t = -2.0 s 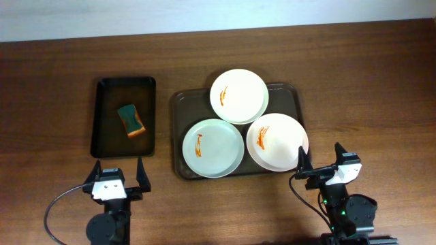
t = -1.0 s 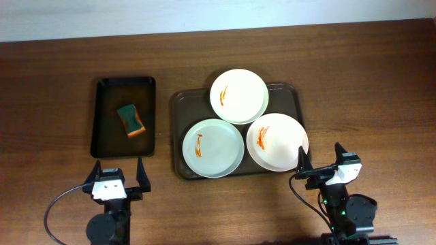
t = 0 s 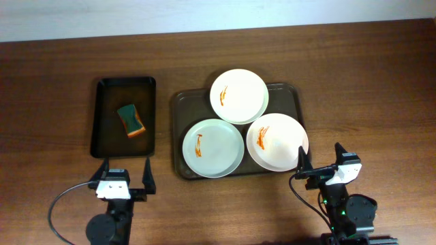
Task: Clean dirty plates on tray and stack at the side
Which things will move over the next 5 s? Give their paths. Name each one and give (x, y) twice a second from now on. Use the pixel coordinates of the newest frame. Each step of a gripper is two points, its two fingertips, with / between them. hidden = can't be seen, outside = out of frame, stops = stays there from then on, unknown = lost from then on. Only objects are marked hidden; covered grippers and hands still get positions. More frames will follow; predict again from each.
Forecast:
green and orange sponge: (131, 120) (131, 120) (131, 120) (130, 123) (125, 123) (129, 134) (130, 139) (129, 141) (121, 119) (114, 108) (109, 93)
robot's left gripper: (107, 159)/(144, 158) (148, 155)/(181, 186) (124, 135)/(153, 130) (123, 133)/(142, 125) (119, 129)/(130, 124) (132, 142)/(132, 142) (125, 124)/(125, 124) (124, 138)/(128, 136) (128, 87)/(128, 87) (93, 70)/(94, 69) (98, 66)/(99, 66)

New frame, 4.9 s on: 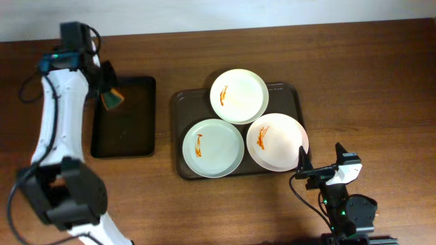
green and orange sponge: (110, 97) (103, 75) (116, 99) (115, 100) (150, 117) (195, 138) (213, 147) stops
robot's left gripper: (105, 85)/(106, 84) (88, 48)/(89, 48) (109, 83)/(110, 83) (124, 110)/(124, 110) (164, 87)/(164, 87) (209, 141)/(223, 142) (167, 106)/(202, 105) (162, 109)/(197, 108) (162, 108)/(197, 107) (164, 108)/(196, 107) (184, 139)/(205, 139)
robot's right gripper: (302, 147)/(336, 144) (302, 147)/(336, 144) (302, 147)/(336, 144) (302, 147)/(336, 144) (302, 147)/(336, 144) (303, 146)/(335, 145) (275, 168)/(300, 146) (281, 120)/(303, 118) (233, 129)/(247, 127) (233, 140)/(241, 138) (238, 141)/(238, 141)

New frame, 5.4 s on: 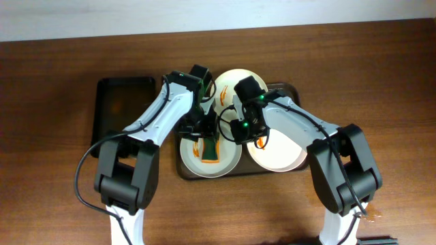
green and orange sponge: (211, 148) (207, 150) (204, 152) (205, 141) (183, 131) (130, 121) (136, 121) stops
pale blue plate: (211, 148) (211, 148) (211, 148) (209, 147) (205, 144) (225, 140) (223, 148) (218, 147) (213, 146) (214, 142) (245, 123)
robot's left gripper: (200, 141)/(215, 141) (205, 148)/(217, 148) (204, 150)/(204, 150) (203, 129)/(203, 129) (174, 127)/(174, 127) (129, 115)/(129, 115) (132, 116)/(132, 116) stops
robot's right gripper: (238, 140)/(238, 140) (238, 139)/(238, 139) (238, 139)/(238, 139) (237, 139)/(237, 139) (235, 139)/(235, 139) (247, 119)/(247, 119) (248, 135)/(270, 131) (249, 145)/(249, 145) (232, 132)/(244, 128) (235, 137)/(235, 137) (247, 104)/(247, 104)

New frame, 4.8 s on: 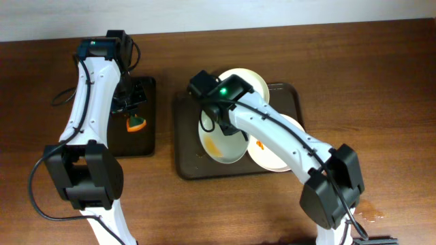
green and orange sponge: (136, 121) (136, 120) (136, 120) (136, 120) (136, 120) (137, 120) (141, 119) (200, 137) (193, 140) (186, 126) (160, 132)
pale blue plate: (223, 134) (274, 112) (315, 102) (327, 111) (339, 120) (342, 122) stops
cream plate: (240, 95) (240, 95) (240, 95) (240, 95) (240, 95) (233, 104) (211, 131) (208, 137) (205, 136) stops
robot's left gripper: (132, 116)/(132, 116) (132, 116)/(132, 116) (133, 114)/(133, 114) (133, 114)/(133, 114) (133, 114)/(133, 114) (133, 114)/(133, 114) (137, 114)/(137, 114) (201, 128)/(201, 128) (183, 137)/(183, 137) (195, 123)/(195, 123) (157, 117)/(157, 117)
robot's right gripper: (246, 117)/(246, 117) (252, 106)/(252, 106) (368, 124)/(368, 124) (271, 88)/(301, 93) (256, 97)/(270, 100) (255, 102)/(256, 103) (237, 130)/(237, 130) (235, 136)/(235, 136) stops

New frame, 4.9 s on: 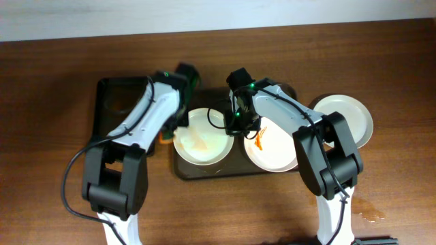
green and orange sponge: (167, 134) (126, 125) stops
pale blue plate: (342, 122) (342, 122) (342, 122) (342, 122) (342, 122) (342, 122) (342, 122) (331, 116) stops
cream plate: (204, 136) (221, 119) (295, 100) (378, 146) (397, 159) (398, 160) (399, 160) (390, 115) (332, 115) stops
robot's left gripper: (166, 129)/(166, 129) (121, 123)/(121, 123) stops
robot's right gripper: (232, 135)/(232, 135) (239, 99)/(239, 99) (302, 103)/(302, 103) (353, 123)/(377, 147) (379, 135)/(398, 165) (410, 178)/(414, 204) (405, 183)/(405, 193) (397, 144)/(397, 144) (339, 123)/(357, 141) (284, 151)/(299, 156) (289, 152)/(305, 157)

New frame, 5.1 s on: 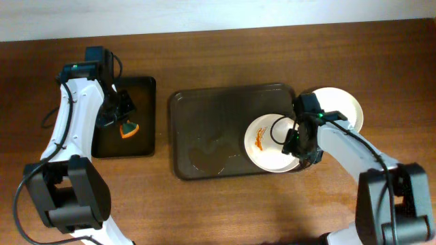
green and orange sponge: (128, 128) (128, 128) (144, 125) (188, 128) (223, 143) (210, 143) (211, 142) (152, 126) (127, 122) (125, 127) (125, 128)
pale pink plate: (275, 143) (247, 140) (241, 142) (230, 143) (226, 142) (224, 143) (224, 144) (228, 140) (228, 139) (225, 139) (236, 138)
robot's left gripper: (124, 122)/(124, 122) (124, 122)/(124, 122) (128, 121)/(128, 121) (202, 121)/(202, 121) (226, 137)/(226, 137) (193, 137)/(193, 137) (204, 145)/(204, 145) (134, 106)/(134, 106) (119, 126)/(138, 120) (110, 122)/(141, 112) (110, 122)/(141, 112)
robot's right gripper: (288, 151)/(304, 156) (263, 132)/(281, 133) (262, 142)/(262, 142) (255, 144)/(255, 144) (253, 143)/(253, 143) (249, 145)/(249, 145) (252, 146)/(252, 146) (259, 142)/(259, 142) (257, 141)/(257, 141) (250, 141)/(260, 142) (272, 114)/(273, 114)

